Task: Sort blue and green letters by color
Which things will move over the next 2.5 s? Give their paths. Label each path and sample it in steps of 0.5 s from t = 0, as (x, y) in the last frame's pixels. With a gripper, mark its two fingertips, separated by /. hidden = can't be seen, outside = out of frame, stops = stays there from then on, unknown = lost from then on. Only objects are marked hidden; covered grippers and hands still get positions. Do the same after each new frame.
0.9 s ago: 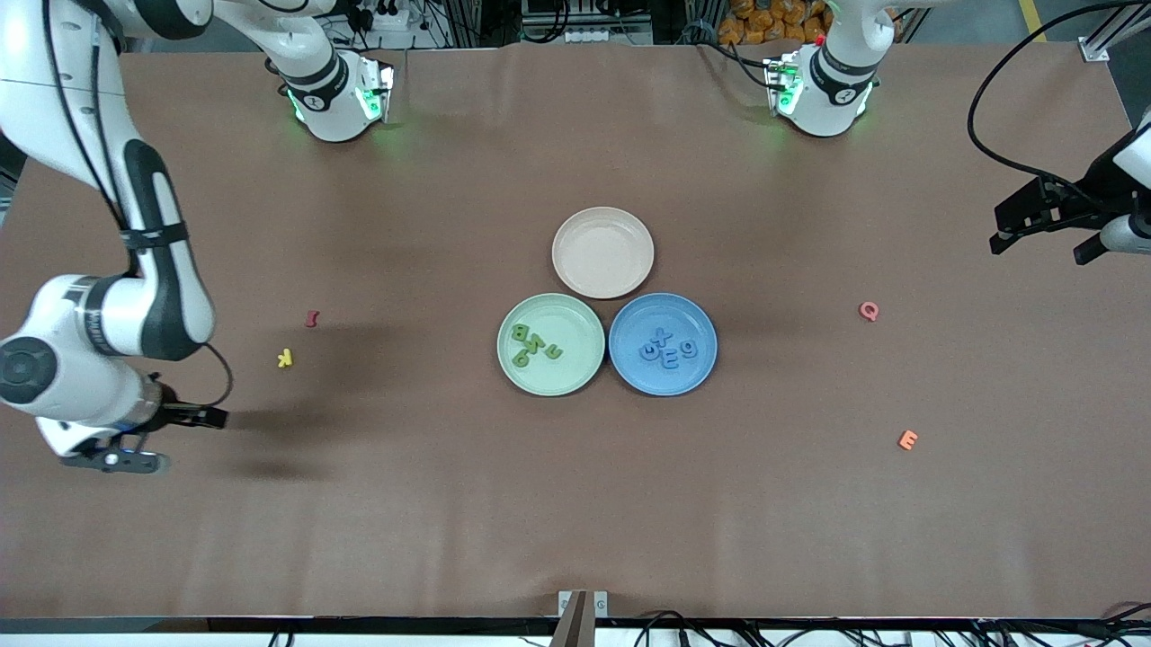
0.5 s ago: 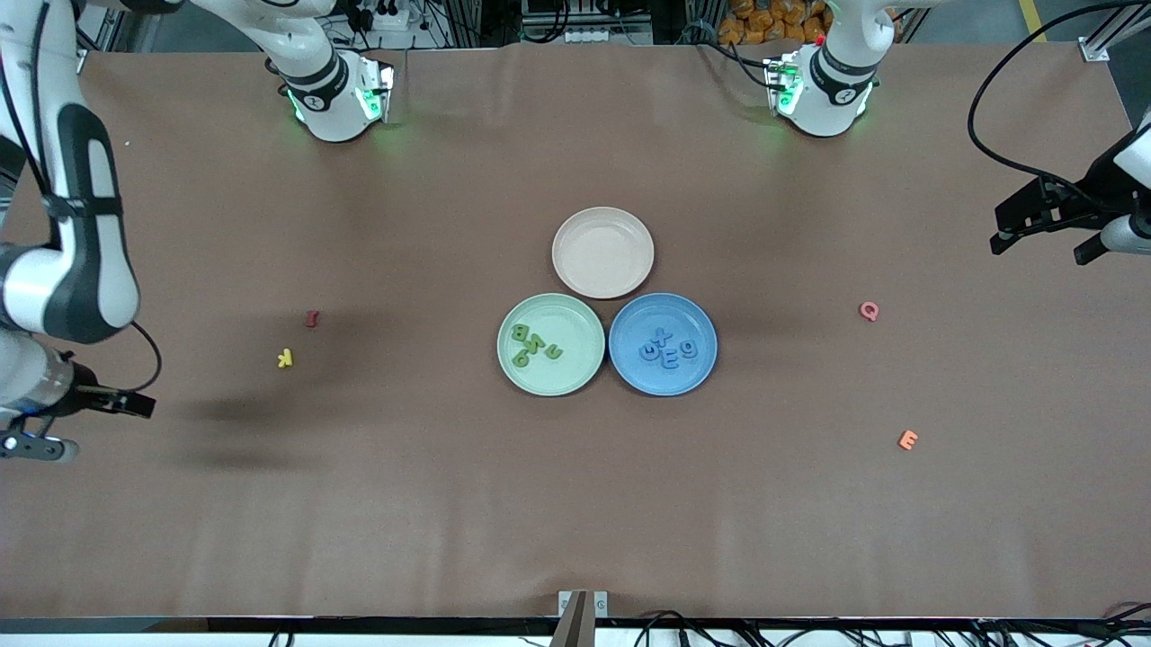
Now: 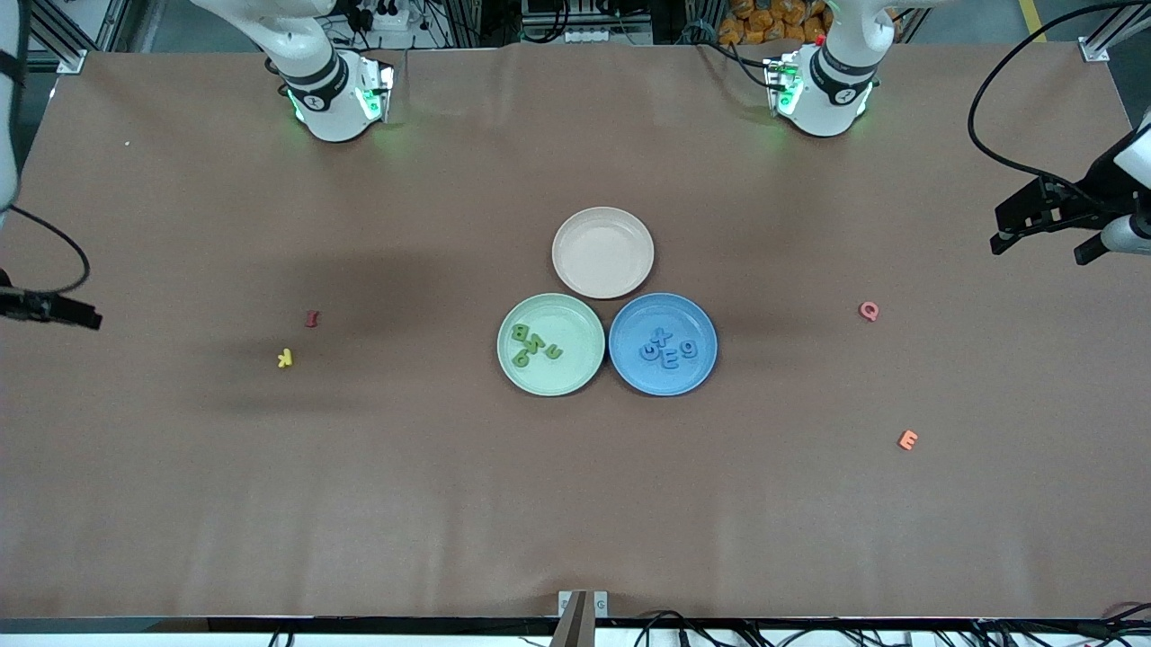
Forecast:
robot's right gripper: (32, 315)/(98, 323) outside/(57, 230) outside/(48, 225) outside/(65, 272) (9, 274)/(82, 277) (11, 274)/(88, 278)

